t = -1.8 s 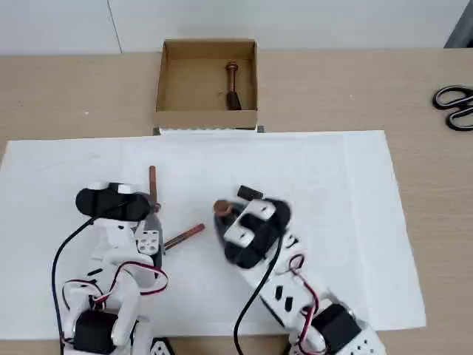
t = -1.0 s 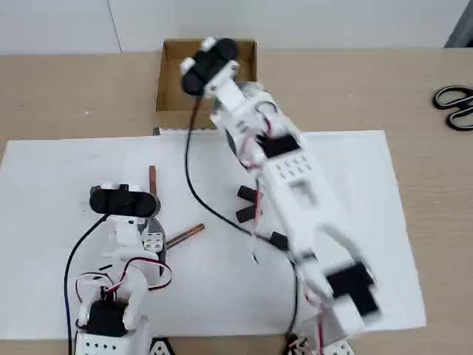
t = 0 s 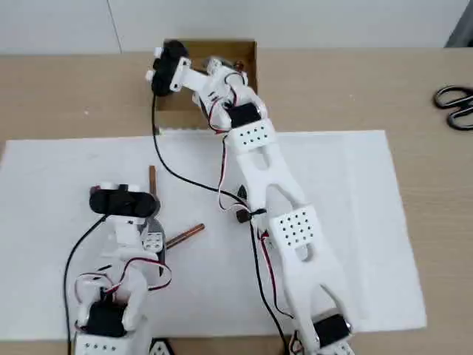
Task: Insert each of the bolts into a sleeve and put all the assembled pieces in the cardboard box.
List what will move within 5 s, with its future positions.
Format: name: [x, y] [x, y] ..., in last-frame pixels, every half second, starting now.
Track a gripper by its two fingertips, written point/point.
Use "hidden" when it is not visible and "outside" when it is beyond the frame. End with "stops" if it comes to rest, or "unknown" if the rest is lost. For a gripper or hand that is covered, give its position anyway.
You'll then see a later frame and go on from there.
left gripper: [145, 197]/[154, 197] [145, 197]/[154, 197] [145, 197]/[154, 197] [145, 197]/[154, 197] [145, 197]/[154, 197] [145, 197]/[154, 197] [144, 197]/[153, 197] [119, 188]/[128, 188] [94, 180]/[103, 179] [82, 169]/[94, 162] [83, 184]/[98, 170]
right gripper: [201, 71]/[211, 58] [203, 91]/[217, 76] [212, 124]/[226, 106] [228, 168]/[238, 149] [241, 203]/[250, 180] [245, 205]/[253, 184] [247, 201]/[252, 188] [278, 192]/[286, 181] [310, 183]/[321, 174] [334, 205]/[346, 197] [340, 216]/[352, 208]

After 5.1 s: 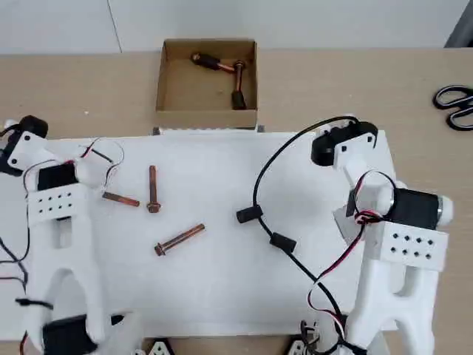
copper bolt: [116, 197] [116, 197] [116, 197] [116, 197] [116, 199] [109, 172] [102, 145] [114, 148] [127, 150] [139, 158] [152, 169]
black sleeve: hidden hidden hidden hidden hidden hidden [337, 214] [330, 202] [271, 198] hidden hidden
left gripper: [84, 189]/[99, 172] [99, 197]/[115, 178] [96, 204]/[110, 188] [93, 207]/[104, 192] [99, 207]/[109, 194] [96, 176]/[105, 165] [92, 145]/[101, 137] [106, 143]/[116, 138] [119, 149]/[132, 145] [129, 157]/[144, 151] [138, 166]/[153, 159]
right gripper: [340, 217]/[353, 209] [338, 221]/[350, 214] [337, 222]/[350, 214] [337, 222]/[350, 214] [337, 222]/[350, 214] [334, 222]/[348, 215] [331, 222]/[346, 216] [322, 210]/[338, 206] [263, 205]/[279, 199] [228, 206]/[243, 198] [210, 211]/[223, 202]

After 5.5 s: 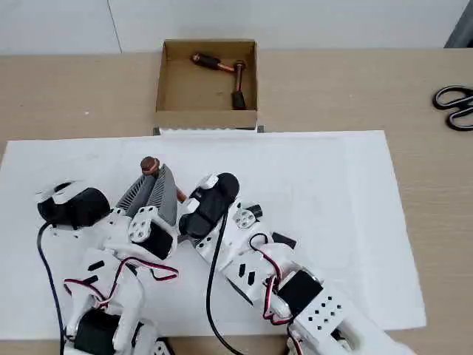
copper bolt: [165, 180] [168, 183] [171, 186] [173, 188] [161, 183] [152, 185] [152, 188] [157, 189] [157, 189] [155, 189] [166, 197]
left gripper: [147, 175]/[163, 166] [151, 178]/[167, 170] [155, 181]/[171, 173] [158, 183]/[174, 175] [143, 180]/[159, 169] [134, 182]/[149, 171] [135, 185]/[150, 174] [140, 186]/[155, 175] [140, 186]/[156, 175] [139, 186]/[155, 177] [150, 194]/[166, 185]
right gripper: [191, 217]/[202, 206] [189, 218]/[200, 208] [186, 220]/[197, 209] [186, 219]/[197, 209] [186, 219]/[197, 208] [186, 218]/[197, 208] [183, 218]/[194, 207] [178, 217]/[188, 206] stops

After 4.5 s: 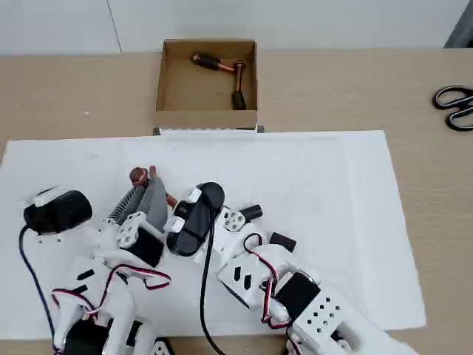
copper bolt: [155, 189] [166, 197] [175, 204] [184, 211] [196, 205] [243, 173] [295, 138] hidden hidden hidden hidden
black sleeve: hidden hidden hidden [183, 210] [192, 202] [240, 172] [293, 140] hidden hidden hidden hidden
left gripper: [139, 186]/[155, 177] [150, 194]/[166, 185] [152, 195]/[167, 195] [153, 197]/[169, 205] [119, 190]/[135, 190] [109, 191]/[123, 189] [107, 194]/[119, 192] stops
right gripper: [179, 217]/[189, 206] [178, 217]/[188, 206] [178, 217]/[188, 206] [178, 217]/[188, 206] [187, 209]/[198, 197] [232, 177]/[245, 168] [282, 143]/[298, 136] [286, 117]/[302, 107] [259, 95]/[274, 80] [238, 80]/[253, 60] [242, 89]/[256, 71]

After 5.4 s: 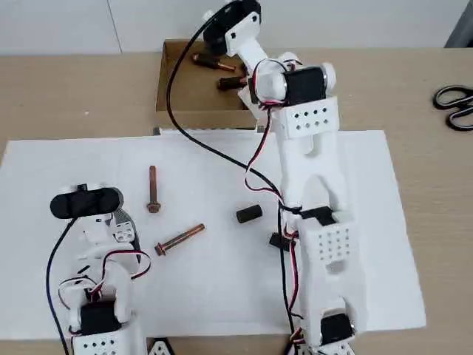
black sleeve: [249, 214] [249, 214] [249, 214] [249, 214] hidden hidden hidden hidden [338, 226] [350, 226] hidden
left gripper: [107, 195]/[117, 194] [107, 195]/[117, 194] [107, 195]/[117, 194] [107, 195]/[117, 194] [107, 195]/[117, 194] [105, 195]/[115, 193] [100, 194]/[110, 193] [95, 193]/[105, 192] [82, 193]/[96, 187] [90, 197]/[107, 182] [126, 217]/[144, 196]
right gripper: [245, 96]/[259, 79] [248, 172]/[252, 149] [250, 218]/[247, 193] [249, 220]/[245, 198] [247, 222]/[244, 203] [259, 218]/[259, 205] [284, 212]/[290, 201] [310, 206]/[321, 197] [328, 227]/[342, 219] [343, 232]/[358, 227] [342, 236]/[357, 231]

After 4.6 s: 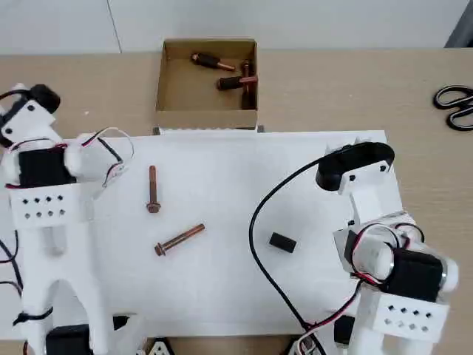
copper bolt: [180, 240] [180, 240] [180, 240] [180, 240] [180, 240] [178, 235] [174, 224] [169, 214] [167, 214] [165, 218] [163, 221]
left gripper: [92, 198]/[110, 181] [135, 221]/[152, 200] [145, 243]/[162, 229] [152, 251]/[169, 235] [159, 258]/[176, 240] [162, 256]/[177, 238] [160, 239]/[169, 224] [158, 222]/[161, 209] [156, 221]/[161, 209] [155, 225]/[163, 213] [154, 228]/[165, 217]
right gripper: [346, 232]/[361, 227] [341, 237]/[356, 231] stops

